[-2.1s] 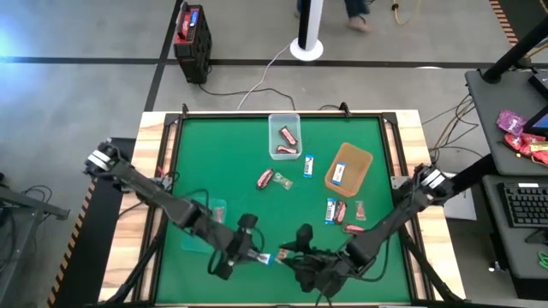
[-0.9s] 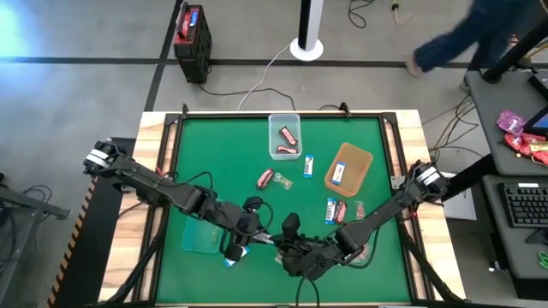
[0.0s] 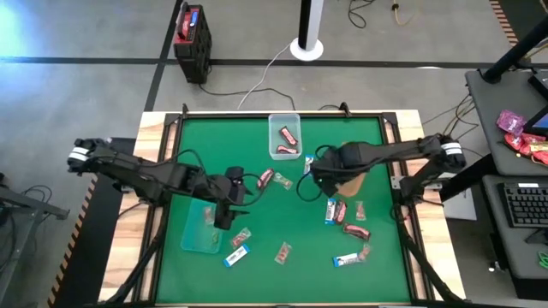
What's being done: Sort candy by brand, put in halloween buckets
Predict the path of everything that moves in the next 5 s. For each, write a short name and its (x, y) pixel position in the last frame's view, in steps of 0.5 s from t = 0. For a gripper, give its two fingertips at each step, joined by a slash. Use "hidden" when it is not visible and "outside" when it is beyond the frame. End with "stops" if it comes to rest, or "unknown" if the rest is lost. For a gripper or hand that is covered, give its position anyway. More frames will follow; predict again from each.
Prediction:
dark red candy bar: (340, 211) (340, 211) (340, 211) hidden hidden hidden hidden hidden hidden (281, 136) (279, 138)
robot's left gripper: (253, 195)/(249, 211) (247, 191)/(244, 208) (245, 191)/(242, 208) (244, 186)/(242, 202) stops
robot's right gripper: (342, 173)/(343, 172) (345, 164)/(350, 159) (330, 180)/(337, 174) (326, 218)/(334, 213) (339, 219)/(348, 216) (335, 218)/(344, 216) (336, 219)/(337, 218) (305, 195)/(306, 194) (289, 145)/(289, 145) (282, 139)/(284, 138) (278, 146)/(284, 141)

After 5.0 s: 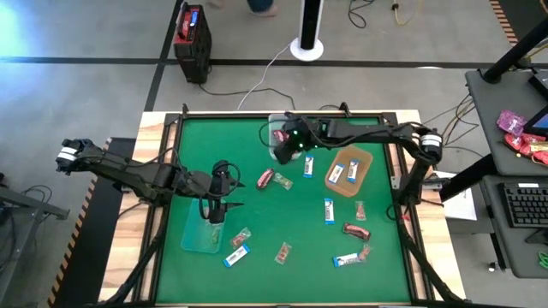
clear-wrapped pink candy: (360, 210) (360, 210) hidden hidden hidden hidden (330, 209) (288, 210) (270, 207) (264, 206) (251, 207)
robot's left gripper: (244, 187)/(244, 203) (245, 187)/(244, 203) (245, 187)/(244, 203) (245, 187)/(244, 203) (245, 187)/(244, 203) (248, 188)/(247, 204) (251, 190)/(249, 206) (267, 200)/(264, 217) (270, 201)/(268, 215) (267, 207)/(267, 208) (251, 208)/(251, 208)
robot's right gripper: (279, 148)/(284, 143) (309, 199)/(314, 194) (346, 222)/(354, 216) (360, 214)/(369, 210) (358, 214)/(368, 212) (356, 215)/(359, 214) (343, 214)/(343, 214) (288, 212)/(288, 211) (269, 208)/(269, 208) (268, 208)/(268, 207) (270, 212)/(272, 200)

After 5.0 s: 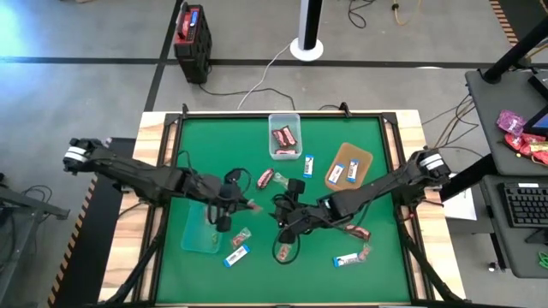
clear-wrapped pink candy: (254, 206) (208, 217) (207, 225) (205, 234) (205, 234) hidden (205, 234) stops
robot's left gripper: (253, 207)/(253, 207) (201, 219)/(201, 219) (199, 218)/(199, 223) (204, 217)/(203, 226) (231, 215)/(227, 225) (235, 213)/(231, 223) (239, 211)/(236, 221) stops
robot's right gripper: (269, 212)/(272, 200) (272, 211)/(275, 197) (272, 211)/(276, 197) (283, 216)/(287, 203) (326, 230)/(331, 218) (350, 236)/(356, 224) (346, 267)/(348, 254) (344, 264)/(345, 252) (336, 253)/(336, 250) (325, 240)/(325, 239) (308, 200)/(308, 200)

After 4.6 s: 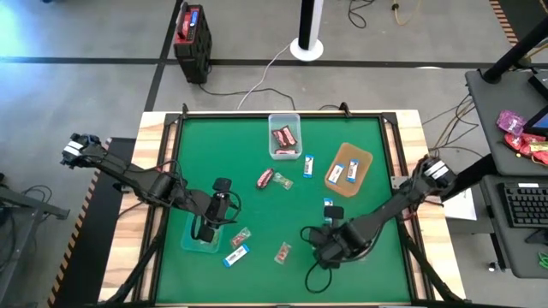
robot's left gripper: (240, 211)/(237, 221) (241, 210)/(237, 220) (234, 209)/(232, 219) (234, 209)/(232, 219) (239, 215)/(239, 224) (243, 230)/(243, 239) (247, 233)/(248, 242) (248, 232)/(248, 240) (251, 237)/(251, 237) (235, 229)/(235, 229) (205, 212)/(205, 214)
robot's right gripper: (321, 236)/(321, 235) (308, 188)/(308, 188) (348, 160)/(348, 160) (343, 165)/(349, 161) (310, 179)/(316, 172) (305, 180)/(312, 172) (303, 185)/(310, 177) (303, 191)/(310, 182) (303, 190)/(310, 181) (303, 190)/(310, 182) (297, 193)/(304, 185)

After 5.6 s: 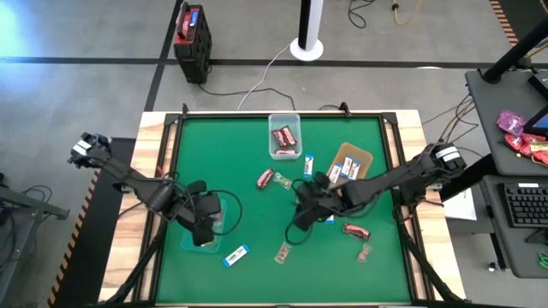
blue and white candy bar: (236, 255) (236, 255) (236, 255) (236, 255) (236, 253) (235, 251) (251, 234) (278, 206) (306, 177) (331, 165) hidden
robot's left gripper: (215, 210)/(217, 219) (221, 219)/(221, 227) (220, 221)/(220, 229) (220, 221)/(220, 230) (220, 221)/(220, 230) (220, 221)/(221, 230) (220, 221)/(221, 230) (220, 221)/(221, 230) (220, 221)/(221, 230) (223, 216)/(224, 225) (235, 208)/(236, 216)
robot's right gripper: (292, 203)/(297, 193) (265, 240)/(265, 227) (242, 258)/(241, 245) (236, 261)/(234, 249) (240, 261)/(237, 246) (241, 256)/(239, 248) (247, 250)/(246, 245) (268, 234)/(267, 229) (304, 192)/(305, 188) (340, 169)/(343, 165) (350, 170)/(354, 167)

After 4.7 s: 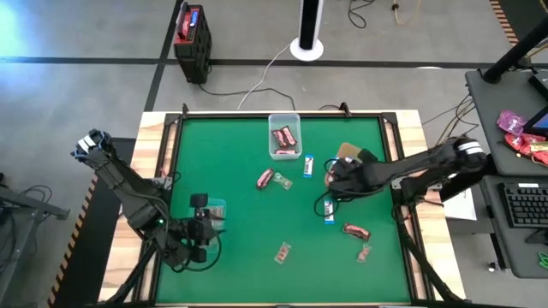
blue and white candy bar: (340, 164) hidden hidden (355, 169) stops
dark red candy bar: (265, 178) (265, 178) (265, 178) (265, 178) (265, 178) (265, 177) (269, 157) (274, 137) (281, 139) stops
robot's left gripper: (226, 220)/(225, 229) (239, 203)/(240, 211) (252, 188)/(254, 197) (260, 177)/(264, 189) (262, 171)/(267, 181) (262, 177)/(264, 180) (268, 167)/(269, 169) (276, 136)/(277, 137) (279, 129)/(282, 135) (269, 149)/(272, 160) (248, 187)/(248, 198)
robot's right gripper: (343, 171)/(346, 168) (349, 170)/(357, 166) (323, 175)/(331, 169) (313, 180)/(321, 173) (313, 181)/(320, 174) (313, 181)/(320, 174) (312, 180)/(320, 173) (312, 179)/(319, 172) (312, 180)/(320, 173) (307, 179)/(315, 172) (293, 187)/(300, 179)

